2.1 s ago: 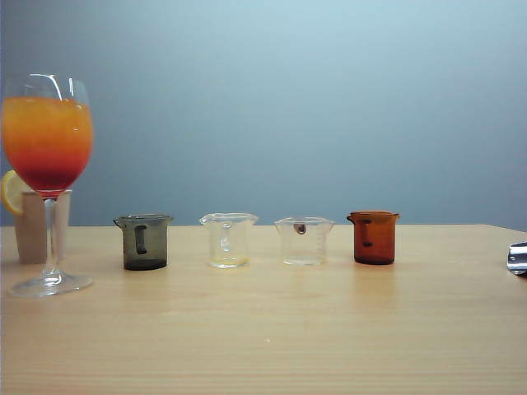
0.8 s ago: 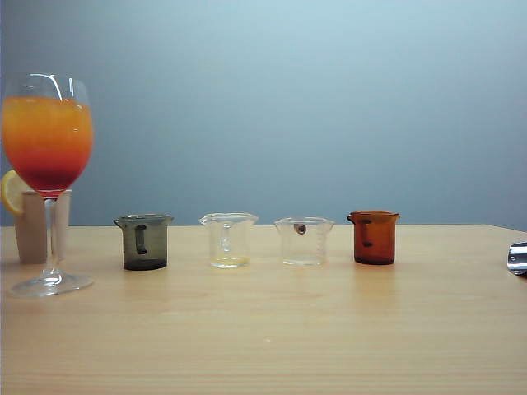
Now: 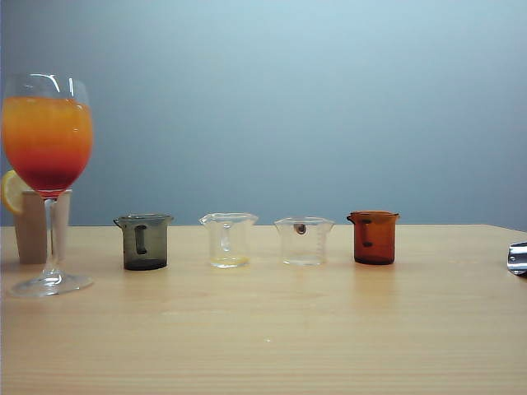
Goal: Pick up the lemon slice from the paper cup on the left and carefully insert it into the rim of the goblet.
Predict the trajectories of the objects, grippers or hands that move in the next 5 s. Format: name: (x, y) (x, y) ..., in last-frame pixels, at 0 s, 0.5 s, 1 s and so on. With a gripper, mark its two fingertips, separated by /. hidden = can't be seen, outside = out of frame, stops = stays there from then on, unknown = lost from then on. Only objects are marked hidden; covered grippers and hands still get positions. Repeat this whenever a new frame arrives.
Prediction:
robot's left gripper: outside outside outside outside outside outside/(12, 153) outside/(8, 149) outside/(9, 155) outside/(10, 155) outside/(12, 157) outside/(14, 178)

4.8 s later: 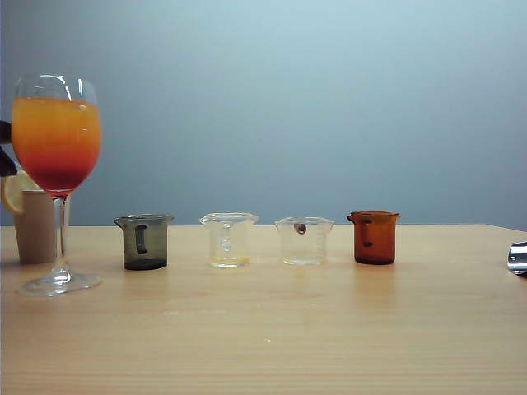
robot's left gripper: outside/(13, 170) outside/(17, 174) outside/(18, 175) outside/(18, 174) outside/(20, 176) (2, 176)/(27, 174) (4, 177)/(25, 175) (4, 181)/(25, 179) (6, 186)/(21, 184) (12, 185)/(15, 185) (18, 176)/(20, 176)

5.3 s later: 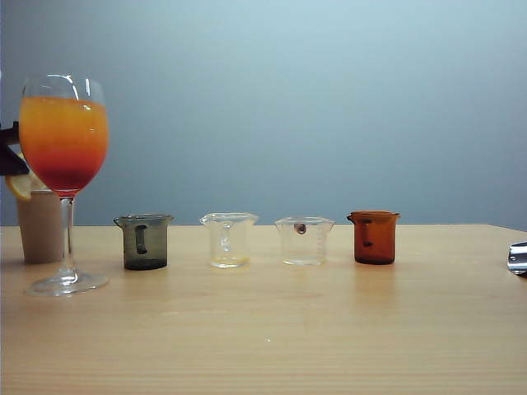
lemon slice: (30, 176) (25, 138) (18, 90) (9, 36) (22, 22) (29, 25) (28, 32) (39, 47) (41, 49) (38, 47) (35, 48)
robot's left gripper: (23, 169)/(25, 169) (20, 135)/(22, 135) (12, 67)/(14, 67) outside (8, 8)/(9, 7) (16, 16)/(16, 15) (18, 23)/(17, 21) (22, 34)/(22, 32) (31, 45)/(30, 44) (29, 36)/(28, 34) (26, 39)/(26, 37)

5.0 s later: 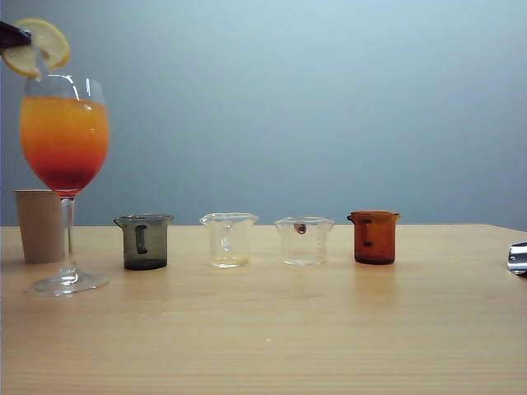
lemon slice: (35, 48) (35, 56) (35, 61) (35, 63) (38, 67) (42, 72) (43, 77) (44, 81) stops
robot's left gripper: (26, 39)/(26, 37) (27, 49)/(26, 47) (26, 53)/(25, 51) (26, 53)/(25, 52) (29, 60)/(29, 59) (33, 64)/(32, 62) (34, 69)/(33, 68) (35, 75)/(34, 74) stops

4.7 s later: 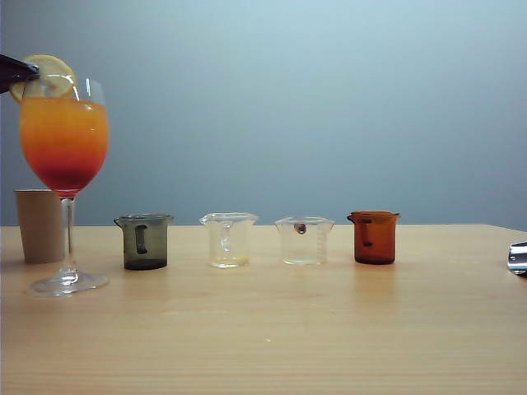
robot's left gripper: (33, 73)/(33, 72) (33, 75)/(33, 73) (33, 77)/(33, 75) (35, 83)/(32, 73) (38, 84)/(32, 68) (36, 78)/(32, 69) (32, 66)/(31, 65) (33, 68)/(30, 64) (36, 77)/(30, 63) (36, 76)/(26, 53) (26, 2)/(26, 2)

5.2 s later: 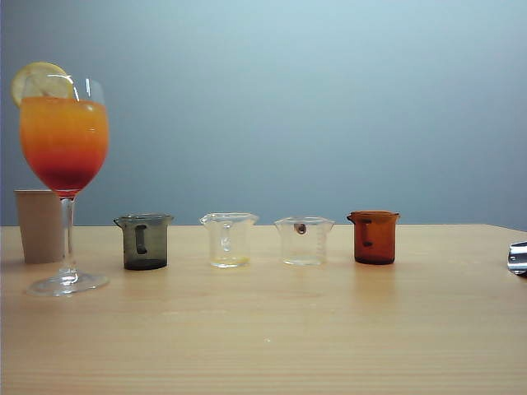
robot's right gripper: outside outside outside outside outside outside outside outside outside outside (513, 22)/(513, 22)

